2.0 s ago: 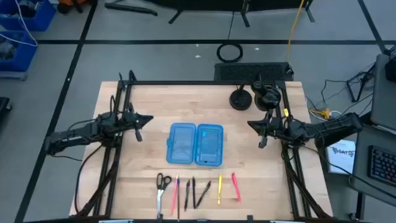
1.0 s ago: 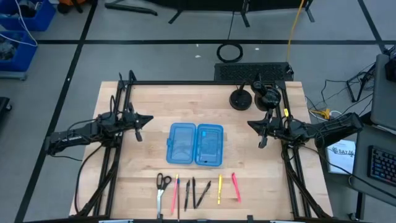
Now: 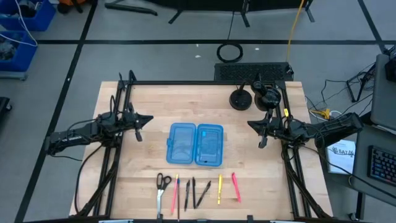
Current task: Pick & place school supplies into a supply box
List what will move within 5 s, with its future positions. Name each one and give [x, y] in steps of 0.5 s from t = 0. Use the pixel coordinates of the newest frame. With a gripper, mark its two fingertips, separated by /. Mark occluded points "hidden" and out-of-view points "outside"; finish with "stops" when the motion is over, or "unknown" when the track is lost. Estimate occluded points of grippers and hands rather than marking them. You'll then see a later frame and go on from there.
robot's left gripper: [153, 117]/[154, 117] [153, 116]/[154, 117] [153, 114]/[153, 115] [157, 115]/[157, 116] [155, 140]/[155, 140] [156, 167]/[158, 168] [163, 176]/[166, 176] [166, 177]/[169, 178] [161, 179]/[168, 181] stops

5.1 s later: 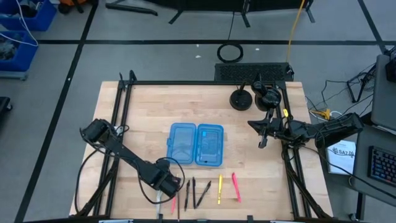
black-handled scissors: [161, 191] [160, 190] [159, 184] [164, 173] [179, 160] [195, 147] [201, 142] [205, 138] stops
robot's left gripper: [162, 179]/[167, 181] [163, 178]/[166, 179] [159, 171]/[162, 172] [164, 163]/[167, 164] [176, 144]/[180, 145] [198, 136]/[201, 136] [205, 131]/[208, 132] [210, 127]/[213, 128] [207, 128]/[210, 129] [204, 127]/[207, 128] [204, 129]/[207, 130]

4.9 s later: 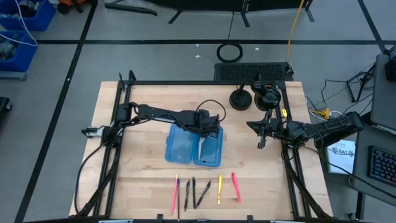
robot's left gripper: [204, 128]/[207, 129] [203, 132]/[206, 133] [204, 134]/[208, 135] [206, 131]/[214, 136] [201, 115]/[204, 121] [182, 122]/[182, 122] [169, 115]/[169, 115] [161, 127]/[161, 127] [162, 131]/[162, 132] [162, 131]/[162, 132] [162, 124]/[162, 125]
robot's right gripper: [246, 124]/[246, 124] [246, 123]/[246, 123] [246, 123]/[246, 123] [246, 123]/[246, 123] [246, 124]/[246, 124] [246, 124]/[246, 124] [246, 123]/[246, 123] [247, 122]/[247, 122] [247, 122]/[247, 122] [244, 125]/[244, 125] [227, 164]/[227, 164]

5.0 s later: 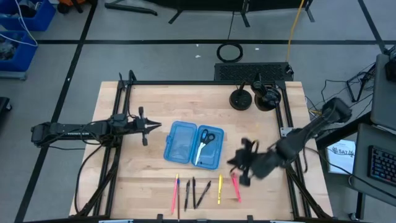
pink pen: [236, 187] hidden hidden [236, 187] [236, 187] [238, 187] [239, 186] [239, 181] [233, 166] [219, 159] [207, 141]
robot's right gripper: [227, 164]/[227, 164] [229, 197]/[229, 197] [236, 191]/[237, 190] [236, 191]/[243, 189] [238, 189]/[244, 187] [248, 185]/[254, 182] [249, 181]/[251, 179] [249, 180]/[249, 179] [236, 178]/[236, 178] [219, 161]/[220, 160] [205, 148]/[206, 147]

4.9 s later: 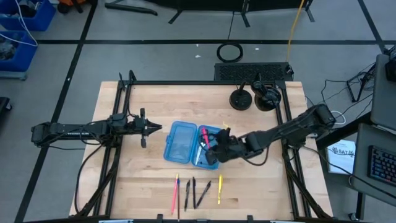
robot's left gripper: [162, 126]/[162, 128] [162, 126]/[162, 127] [162, 125]/[162, 127] [162, 125]/[162, 127] [162, 125]/[162, 127] [162, 125]/[162, 127] [162, 126]/[162, 127] [160, 115]/[160, 117] stops
robot's right gripper: [208, 148]/[208, 148] [208, 145]/[208, 145] [204, 148]/[205, 148] [205, 149]/[206, 149] [204, 148]/[206, 148] [200, 147]/[202, 147] [203, 148]/[204, 146] [223, 139]/[223, 139] [229, 138]/[229, 138] [237, 136]/[237, 136] [238, 136]/[238, 136]

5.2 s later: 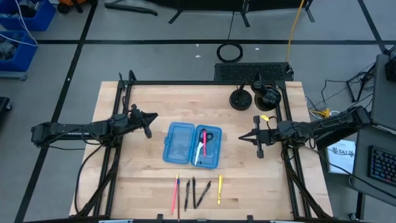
robot's left gripper: [158, 114]/[158, 115] [158, 114]/[158, 115] [162, 121]/[162, 122] [163, 136]/[164, 137] [170, 168]/[173, 169] [171, 172]/[178, 177] [173, 173]/[180, 179] [172, 175]/[179, 180] [173, 173]/[179, 178] [171, 170]/[177, 175] [170, 177]/[176, 181]

